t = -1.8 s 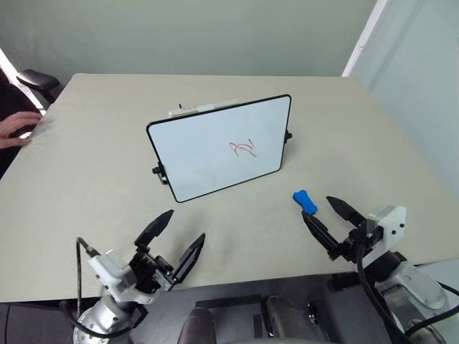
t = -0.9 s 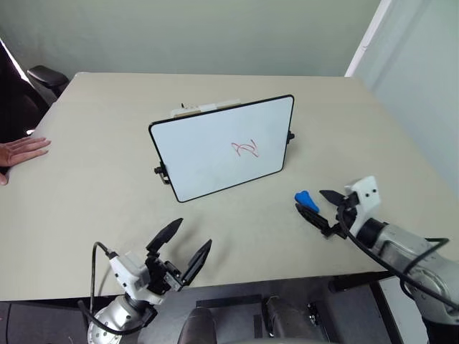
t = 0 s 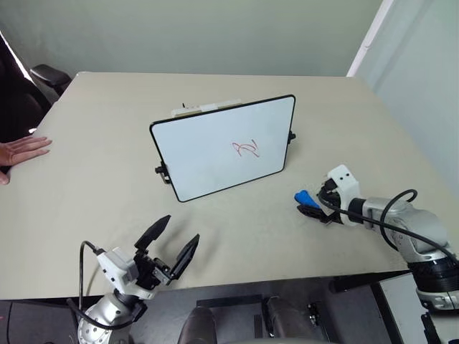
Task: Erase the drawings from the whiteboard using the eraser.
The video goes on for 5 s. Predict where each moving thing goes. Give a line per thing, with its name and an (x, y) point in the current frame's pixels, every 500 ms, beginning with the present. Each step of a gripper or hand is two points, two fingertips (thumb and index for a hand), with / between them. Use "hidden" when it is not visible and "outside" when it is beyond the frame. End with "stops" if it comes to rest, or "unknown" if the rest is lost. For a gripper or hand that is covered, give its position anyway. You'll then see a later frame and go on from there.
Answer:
blue bone-shaped eraser: (308, 201) (289, 170) (270, 140) (256, 155) (254, 153) (256, 144) (249, 143) (245, 151) (244, 154) (233, 153) (242, 151)
right gripper: (297, 207)/(316, 195) (280, 174)/(294, 165) (263, 144)/(275, 138) (252, 159)/(262, 151) (250, 158)/(259, 150) (252, 148)/(261, 140) (245, 147)/(255, 139) (241, 155)/(251, 147) (239, 158)/(250, 150) (227, 158)/(239, 150) (237, 156)/(247, 148)
human hand: (8, 181)/(49, 150) (6, 183)/(48, 151) (7, 181)/(49, 150) (4, 183)/(46, 152) (1, 185)/(42, 153) (0, 187)/(40, 155) (0, 187)/(40, 155) (0, 186)/(40, 154) (0, 186)/(40, 154) (1, 186)/(41, 153) (7, 183)/(47, 151)

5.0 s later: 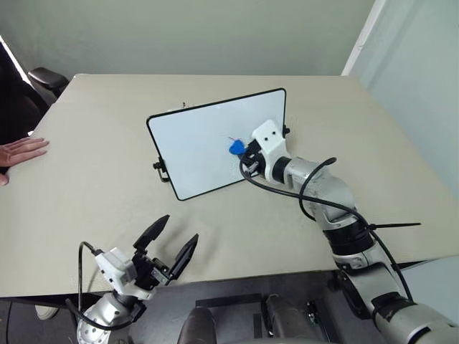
blue bone-shaped eraser: (242, 151) (243, 150) (244, 150) (228, 147) (237, 152) (263, 162) (255, 162) (250, 163) (266, 155) (234, 158) (257, 161)
right gripper: (237, 156)/(247, 148) (238, 155)/(248, 147) (240, 154)/(249, 146) (223, 152)/(233, 143) (233, 157)/(242, 148) (259, 166)/(268, 158) (252, 167)/(260, 158) (246, 168)/(255, 159) (262, 159)/(271, 150) (230, 162)/(239, 153) (254, 165)/(263, 157)
human hand: (7, 183)/(47, 151) (4, 187)/(41, 154) (0, 192)/(35, 157) (0, 191)/(36, 156) (1, 188)/(39, 155) (2, 186)/(42, 153) (1, 186)/(42, 153) (4, 184)/(44, 152) (0, 186)/(39, 155) (0, 188)/(38, 156) (9, 181)/(49, 150)

